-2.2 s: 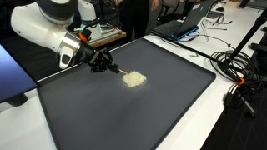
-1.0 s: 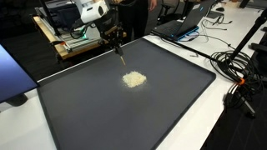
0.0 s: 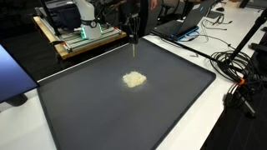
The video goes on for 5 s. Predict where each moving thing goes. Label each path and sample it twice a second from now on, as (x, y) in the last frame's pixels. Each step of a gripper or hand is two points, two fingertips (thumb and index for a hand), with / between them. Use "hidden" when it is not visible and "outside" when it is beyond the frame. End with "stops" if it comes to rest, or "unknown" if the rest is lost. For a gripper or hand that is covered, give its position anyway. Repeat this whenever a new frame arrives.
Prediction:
thin wooden stick: (133, 50) (136, 55) (138, 62) (137, 70) (134, 75) (134, 75) (133, 76) (133, 76) (133, 75) (134, 74) (137, 71)
gripper: (133, 42)/(134, 41) (136, 47)/(137, 46) (138, 55)/(139, 54) (137, 64)/(138, 63) (134, 70)/(136, 69) (135, 71)/(136, 70) (134, 71)/(135, 70) (134, 71)/(135, 70) (135, 71)/(136, 69) (134, 67)/(136, 66) (137, 61)/(138, 61)

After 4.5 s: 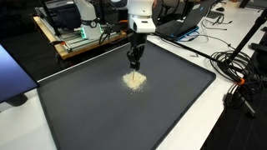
thin wooden stick: (133, 75) (137, 72) (140, 69) (143, 67) (145, 68) (147, 70) (148, 71) (149, 69) (147, 70) (144, 72) (141, 74)
gripper: (134, 68)/(136, 67) (137, 62)/(138, 61) (144, 57)/(144, 57) (150, 60)/(149, 59) (154, 62)/(153, 62) (153, 66)/(152, 66) (155, 65)/(154, 65) (155, 62)/(155, 62) (156, 60)/(156, 59) (153, 63)/(154, 62) (141, 68)/(142, 67)

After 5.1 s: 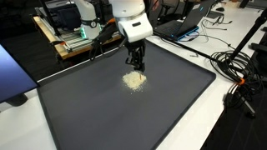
thin wooden stick: (140, 75) (136, 77) (134, 76) (134, 72) (134, 68) hidden hidden hidden hidden hidden hidden
gripper: (139, 70)/(140, 68) (132, 73)/(133, 71) (123, 73)/(124, 71) (122, 65)/(123, 62) (126, 66)/(127, 63) (135, 65)/(135, 63) (139, 69)/(139, 67) (139, 70)/(140, 68) (140, 71)/(140, 69) (146, 79)/(147, 77) (145, 81)/(146, 79)

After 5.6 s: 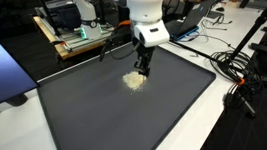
thin wooden stick: (144, 78) (145, 72) (138, 64) (135, 63) (133, 62) (130, 61) (125, 63) (124, 61) (126, 58) (130, 56) (134, 57)
human hand: outside (154, 4)/(153, 8) (150, 8)/(149, 12) stops
gripper: (143, 74)/(144, 73) (144, 66)/(145, 65) (136, 57)/(138, 56) (132, 47)/(133, 46) (134, 48)/(135, 47) (127, 54)/(129, 53) (122, 56)/(124, 55) (120, 54)/(122, 53) (122, 51)/(123, 51) (127, 49)/(128, 49) (134, 50)/(134, 50)

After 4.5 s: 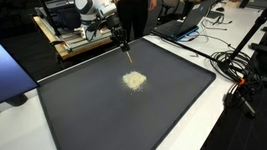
thin wooden stick: (129, 56) (134, 57) (142, 53) (136, 49) (131, 58) (131, 66) (130, 70) stops
gripper: (126, 50)/(127, 49) (133, 50)/(134, 50) (141, 47)/(142, 46) (135, 42)/(136, 41) (130, 51)/(131, 50) (129, 60)/(130, 59) (129, 65)/(130, 64) (130, 68)/(131, 67) stops

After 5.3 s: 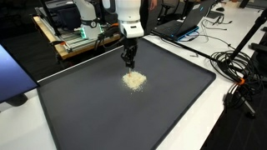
thin wooden stick: (130, 72) (131, 66) (133, 60) (136, 57) (141, 58) (146, 61) (147, 63) (150, 65) (152, 68) (150, 69) (149, 70)
gripper: (130, 67)/(131, 65) (131, 60)/(132, 59) (135, 53)/(136, 52) (140, 49)/(140, 49) (146, 51)/(146, 51) (151, 54)/(151, 54) (152, 57)/(152, 58) (156, 58)/(156, 58) (159, 61)/(159, 61) (159, 63)/(158, 63) (154, 64)/(155, 63)

